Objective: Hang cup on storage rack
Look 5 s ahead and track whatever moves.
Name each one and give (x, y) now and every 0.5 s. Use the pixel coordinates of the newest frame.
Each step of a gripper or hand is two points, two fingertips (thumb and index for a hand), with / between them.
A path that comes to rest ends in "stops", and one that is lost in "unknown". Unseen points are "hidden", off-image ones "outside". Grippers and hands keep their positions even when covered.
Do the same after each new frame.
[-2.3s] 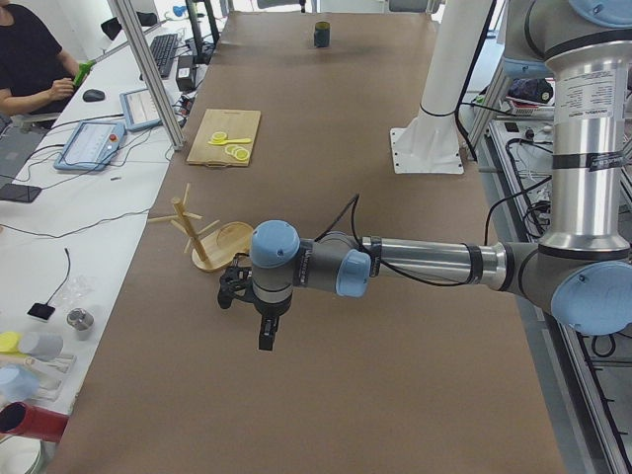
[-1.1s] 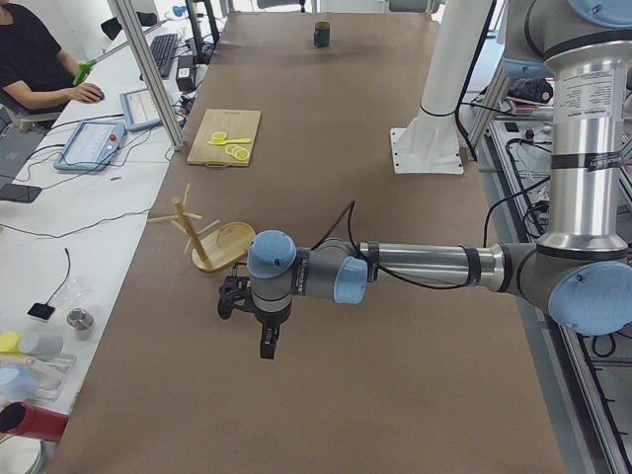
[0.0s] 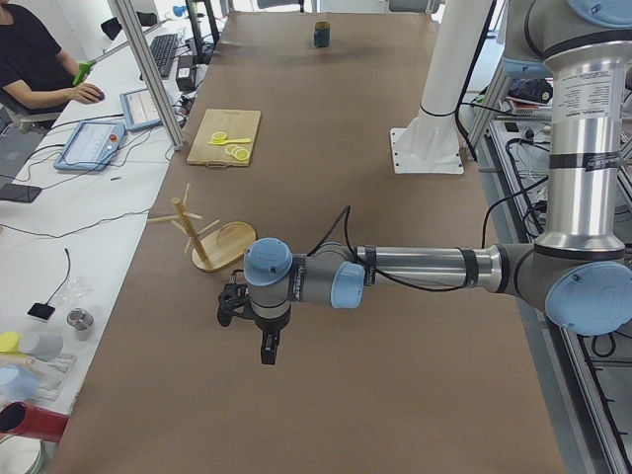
dark blue cup with yellow inside: (322, 35) (322, 35) (322, 35) (322, 35) (322, 35) (322, 35) (322, 35) (313, 30) (301, 25) (286, 32) (268, 53)
seated person's hand: (96, 88)/(104, 95) (96, 88)/(104, 95) (96, 88)/(104, 95) (95, 88)/(103, 95) (77, 79)/(85, 87) (51, 67)/(59, 75) outside outside outside outside outside
robot's left gripper: (271, 358)/(277, 322) (271, 357)/(277, 321) (271, 356)/(276, 321) (269, 355)/(275, 319) (267, 354)/(273, 319) (264, 352)/(270, 317) (261, 350)/(268, 315) (260, 349)/(267, 314) (259, 348)/(266, 313) (259, 347)/(265, 312) (255, 341)/(263, 306)
robot's right gripper: (300, 14)/(301, 5) (304, 15)/(304, 6) (316, 12)/(318, 4) (320, 15)/(327, 8) (322, 20)/(329, 13) (323, 25)/(329, 19) (320, 29)/(327, 23) (321, 31)/(325, 27) (312, 23)/(313, 23) (280, 14)/(280, 14) (267, 46)/(267, 46)

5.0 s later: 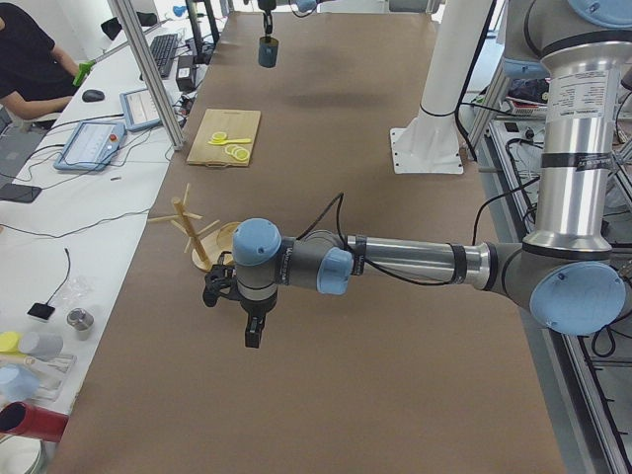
dark blue cup with yellow inside: (268, 52) (279, 67) (292, 89) (300, 113) (300, 134) (298, 143) hidden hidden hidden hidden hidden
robot's left gripper: (256, 341)/(263, 307) (249, 332)/(258, 297) (248, 332)/(256, 297) (244, 331)/(253, 296) (241, 332)/(249, 298) (238, 333)/(246, 298) (238, 325)/(246, 290) (267, 282)/(273, 249) (287, 212)/(297, 186) (270, 175)/(287, 156) (257, 174)/(276, 162)
robot's right gripper: (267, 44)/(266, 44) (277, 60)/(276, 59) (287, 77)/(286, 76) (297, 105)/(296, 104) (295, 124)/(295, 123) (293, 131)/(293, 130) (288, 121)/(282, 114) (270, 91)/(265, 84) (260, 73)/(260, 66) (256, 55)/(257, 46) (259, 32)/(261, 22)

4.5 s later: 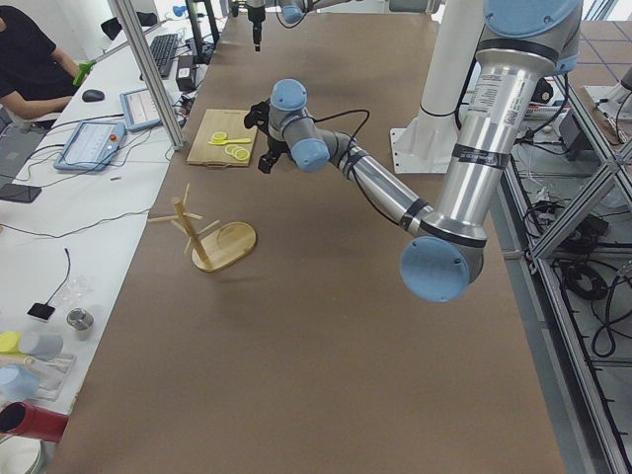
dark blue cup with yellow inside: hidden (298, 143) hidden hidden hidden hidden hidden hidden hidden (265, 131) (246, 143)
robot's left gripper: (268, 173)/(286, 155) (257, 174)/(276, 163) (272, 166)/(293, 156) (280, 159)/(301, 150) (285, 154)/(305, 147) (285, 155)/(304, 148) (287, 155)/(298, 151) (291, 149)/(296, 147) (290, 139)/(293, 135) (275, 152)/(278, 147) (254, 170)/(254, 164)
robot's right gripper: (256, 53)/(257, 44) (259, 29)/(262, 20) (266, 12)/(267, 2) (266, 10)/(267, 0) (267, 9)/outside (267, 9)/outside (266, 9)/outside (265, 9)/outside (265, 8)/outside (268, 7)/outside (271, 5)/outside

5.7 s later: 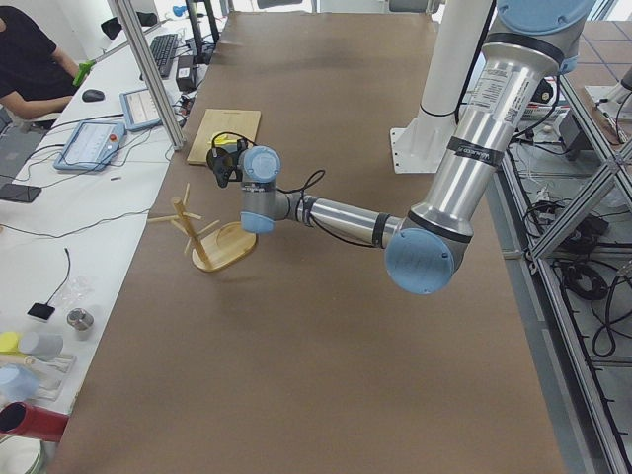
dark blue cup with yellow inside: (220, 160) (225, 153) (231, 147) (222, 149) (207, 154) (193, 158) (191, 168) (189, 175) (186, 180) (184, 184) (183, 187)
robot's left gripper: (244, 166)/(242, 160) (244, 158)/(241, 152) (250, 152)/(247, 148) (245, 149)/(242, 145) (227, 153)/(224, 149) (214, 161)/(210, 156) (212, 170)/(208, 166) (209, 173)/(205, 170) (206, 177)/(201, 175) (205, 180)/(201, 179) (203, 181)/(199, 180)

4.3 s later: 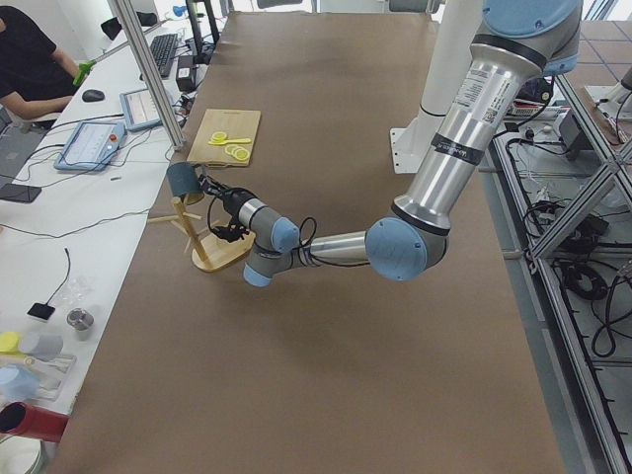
robot's left gripper: (206, 178)/(201, 177) (204, 181)/(200, 180) (203, 182)/(197, 180) (212, 184)/(193, 181) (221, 181)/(200, 178) (239, 180)/(218, 177) (234, 148)/(215, 141) (213, 95)/(199, 67) (180, 101)/(172, 55) (148, 179)/(144, 129) (145, 281)/(152, 239)
robot's right gripper: outside (272, 0)/outside (272, 0)/outside (272, 1)/outside (272, 1)/outside (273, 1)/outside (275, 2)/outside (287, 8)/outside (304, 14)/(307, 4) stops

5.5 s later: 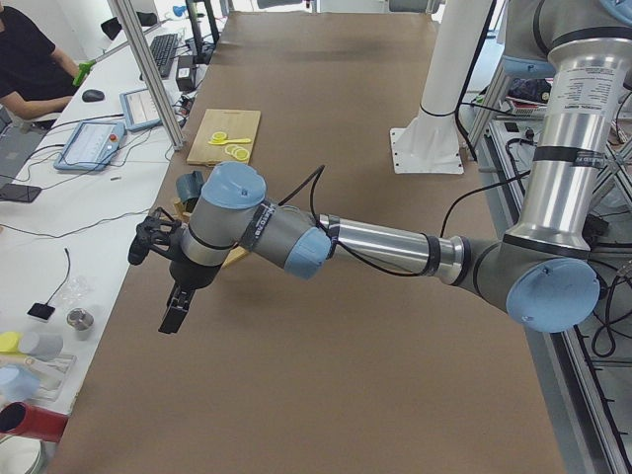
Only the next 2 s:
robot's left gripper: (166, 330)/(179, 293) (216, 340)/(226, 308) (244, 329)/(252, 297) (251, 325)/(258, 292) (253, 328)/(260, 295)

